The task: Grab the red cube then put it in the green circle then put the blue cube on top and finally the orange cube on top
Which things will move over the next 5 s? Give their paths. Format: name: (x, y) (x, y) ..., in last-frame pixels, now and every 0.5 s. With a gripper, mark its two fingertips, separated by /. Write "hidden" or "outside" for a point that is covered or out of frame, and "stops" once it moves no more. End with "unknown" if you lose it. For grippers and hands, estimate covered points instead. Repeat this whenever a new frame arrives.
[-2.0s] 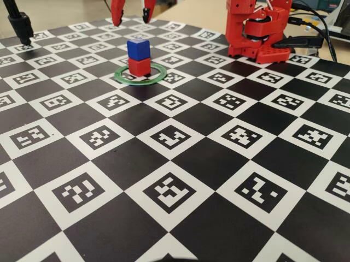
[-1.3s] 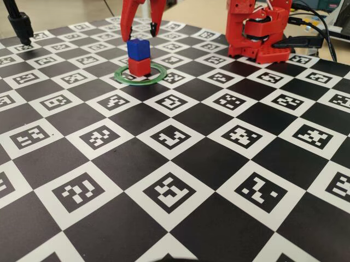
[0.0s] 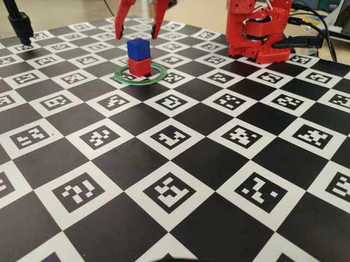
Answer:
orange cube: hidden hidden hidden hidden hidden hidden hidden (131, 11) (131, 4) (135, 8) (139, 16)
red robot gripper: (119, 39)/(154, 39) (120, 39)/(155, 41) (122, 42)/(158, 43) (124, 45)/(156, 47) (127, 49)/(152, 51) (129, 48)/(148, 50) (125, 30)/(145, 32) (121, 13)/(142, 14) (119, 6)/(142, 7) (123, 12)/(147, 11) (125, 21)/(151, 18)

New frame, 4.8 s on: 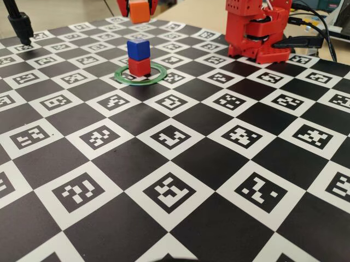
orange cube: (139, 12) (139, 21) (137, 23) (138, 26) (138, 28) (138, 30) stops
red robot gripper: (126, 17)/(151, 15) (125, 26)/(150, 24) (124, 29)/(148, 27) (124, 31)/(148, 28) (125, 33)/(148, 30) (126, 35)/(148, 32) (125, 37)/(147, 33) (116, 37)/(146, 33) (117, 34)/(148, 30) (115, 20)/(146, 18) (139, 23)/(160, 23)

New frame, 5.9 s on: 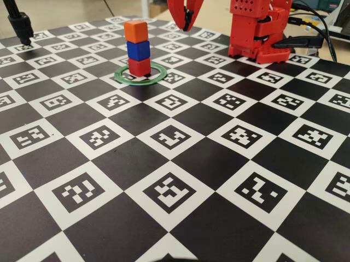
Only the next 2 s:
red robot gripper: (182, 29)/(186, 31) (195, 46)/(197, 46) (202, 56)/(202, 55) (207, 63)/(205, 63) (211, 69)/(207, 69)

